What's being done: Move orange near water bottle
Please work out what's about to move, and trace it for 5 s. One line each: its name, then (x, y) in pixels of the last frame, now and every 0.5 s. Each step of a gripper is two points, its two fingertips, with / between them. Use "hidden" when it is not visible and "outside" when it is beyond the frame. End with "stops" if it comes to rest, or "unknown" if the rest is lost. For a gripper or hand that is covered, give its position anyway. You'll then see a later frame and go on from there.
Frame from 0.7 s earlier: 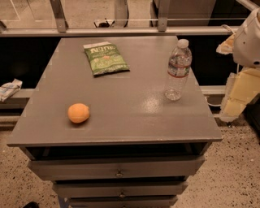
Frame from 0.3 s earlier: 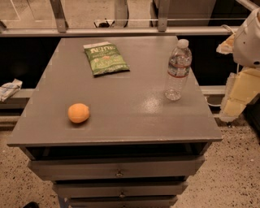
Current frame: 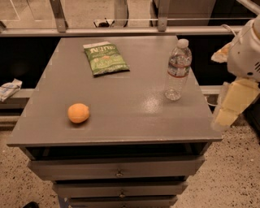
robot gripper: (217, 127)/(213, 58) (197, 142)/(199, 71) (163, 148)/(171, 78) (139, 137)/(155, 72) (125, 134)/(145, 71) (109, 136)/(132, 74) (79, 138)/(106, 80) (59, 140)/(88, 85) (60, 136)/(88, 87) (63, 129)/(86, 92) (69, 118)/(80, 100)

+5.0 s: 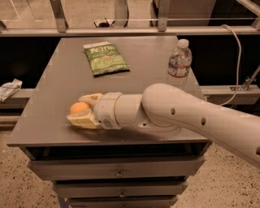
orange: (80, 112) (104, 112) (128, 113) (152, 111) (175, 110) (179, 104) (182, 101) (185, 100) (185, 101) (185, 102) (186, 104)
robot gripper: (69, 118)/(80, 100) (92, 118)/(104, 100) (116, 118)/(127, 100) (140, 116)/(151, 100) (165, 113)/(176, 99) (168, 107)/(180, 94) (171, 103)/(183, 91) (174, 101)/(186, 90) (171, 108)/(197, 87) (174, 116)/(214, 82) (191, 115)/(232, 75)

